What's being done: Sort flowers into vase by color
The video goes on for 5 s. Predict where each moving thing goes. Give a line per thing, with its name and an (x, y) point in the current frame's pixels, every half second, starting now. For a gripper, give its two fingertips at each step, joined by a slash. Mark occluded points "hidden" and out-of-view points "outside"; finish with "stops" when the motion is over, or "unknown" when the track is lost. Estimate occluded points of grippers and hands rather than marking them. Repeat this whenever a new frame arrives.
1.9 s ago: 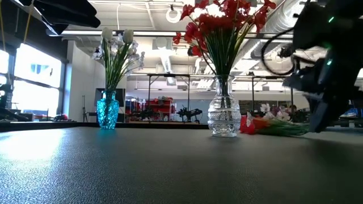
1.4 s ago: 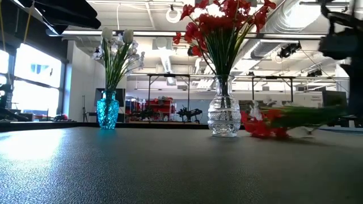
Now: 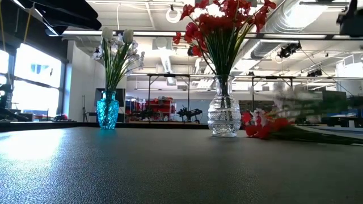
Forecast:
red flower bunch: (302, 130) (302, 130) (302, 130) (301, 130) (301, 130) (301, 130) (301, 130) (305, 123) (315, 106) (281, 17) hidden
white flower bunch: (315, 103) (324, 100) (326, 122) (325, 125) (325, 125) (324, 125) (324, 125) (323, 125) stops
left gripper: (100, 27)/(97, 15) (100, 27)/(97, 15) (100, 27)/(97, 15) (100, 27)/(97, 15) (100, 27)/(97, 15) (100, 27)/(97, 15) (100, 27)/(97, 15) (100, 27)/(97, 15) (100, 27)/(97, 15) (105, 16)/(101, 3) outside
right gripper: outside outside outside (336, 128)/(331, 122) (330, 142)/(326, 132) (323, 135)/(318, 132) (319, 138)/(313, 135) (333, 135)/(326, 131) (361, 111)/(356, 107) outside outside

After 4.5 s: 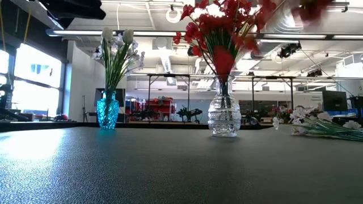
red flower bunch: (281, 17) hidden hidden hidden hidden hidden (162, 5) (160, 8) (176, 9) (221, 11) (256, 12)
left gripper: (105, 16)/(101, 3) outside outside outside outside outside outside outside outside outside (148, 48)/(150, 43)

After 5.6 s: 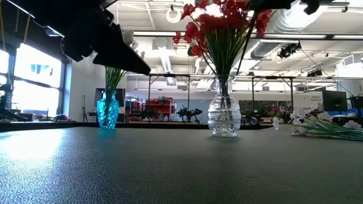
red flower bunch: (256, 11) (263, 15) (265, 15) (263, 16) (260, 20) (253, 24) (245, 29) (238, 33) (244, 27) (241, 29) (238, 30)
left gripper: (149, 74)/(150, 70) (148, 75)/(150, 71) (148, 81)/(150, 77) (148, 81)/(150, 77) (148, 81)/(150, 77) (148, 82)/(150, 78) (149, 83)/(151, 79) (149, 83)/(151, 79) (149, 83)/(151, 79) (150, 82)/(152, 78) (152, 81)/(153, 76)
right gripper: (251, 9)/(249, 6) (256, 18)/(254, 15) (258, 18)/(256, 15) (256, 20)/(254, 18) (254, 28)/(251, 25) (246, 33)/(243, 30) (238, 38)/(235, 35) (230, 43)/(227, 40) (240, 7)/(248, 14) (236, 11)/(244, 17) (233, 15)/(240, 21)

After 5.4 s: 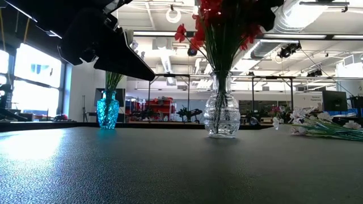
red flower bunch: (236, 31) (238, 32) (240, 33) (240, 33) (245, 33) (243, 33) (239, 33) (236, 33) (231, 34) stops
left gripper: (153, 80)/(154, 75) (153, 80)/(155, 75) (153, 80)/(155, 75) (153, 80)/(155, 75) (153, 79)/(156, 75) (154, 78)/(157, 74) (155, 78)/(157, 73) (157, 76)/(159, 72) (157, 77)/(159, 72) (157, 83)/(160, 78) (158, 87)/(161, 82)
right gripper: (230, 18)/(237, 24) (226, 11)/(236, 18) outside (285, 34)/(288, 31) (309, 68)/(308, 63) (330, 78)/(327, 74) outside (239, 37)/(234, 40) (219, 45)/(225, 46) (213, 58)/(220, 57) (226, 47)/(228, 44)

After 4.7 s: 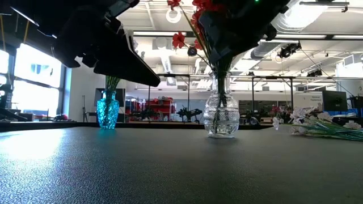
red flower bunch: (229, 34) (230, 35) (227, 38) (223, 43) (218, 48) (214, 49) (210, 52) (217, 58) (229, 66) (236, 70) (236, 69)
clear glass vase with red flowers: (221, 105) (222, 105) (219, 106) (213, 106) (207, 106) (206, 106) (207, 105) (217, 104) (226, 108) (232, 111) (232, 111)
right gripper: (211, 60)/(218, 60) (237, 39)/(236, 34) (237, 43)/(238, 39) (220, 65)/(229, 66) (204, 87)/(221, 92) (199, 84)/(215, 88) (197, 84)/(210, 86) (208, 86)/(215, 87) (222, 91)/(228, 93) (229, 95)/(237, 97) (237, 100)/(250, 103)

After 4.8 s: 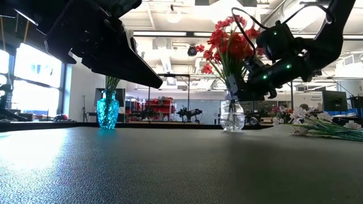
white flower bunch: (320, 125) (320, 125) (320, 125) (320, 125) (311, 121) (290, 34) (187, 11) (149, 13) (141, 14) (120, 19) (97, 20)
left gripper: (159, 87)/(162, 82) (159, 88)/(162, 83) (159, 86)/(163, 81) (159, 85)/(162, 79) (137, 93)/(144, 86) (67, 83)/(85, 77) (90, 29)/(96, 20) (113, 14)/(114, 4) (124, 16)/(125, 6) (113, 27)/(115, 20) (101, 37)/(102, 33)
right gripper: (226, 97)/(239, 99) (254, 104)/(266, 108) (316, 113)/(327, 114) (356, 133)/(358, 130) (362, 136)/(359, 131) (320, 63)/(316, 57) outside outside outside outside (162, 5)/(174, 11)

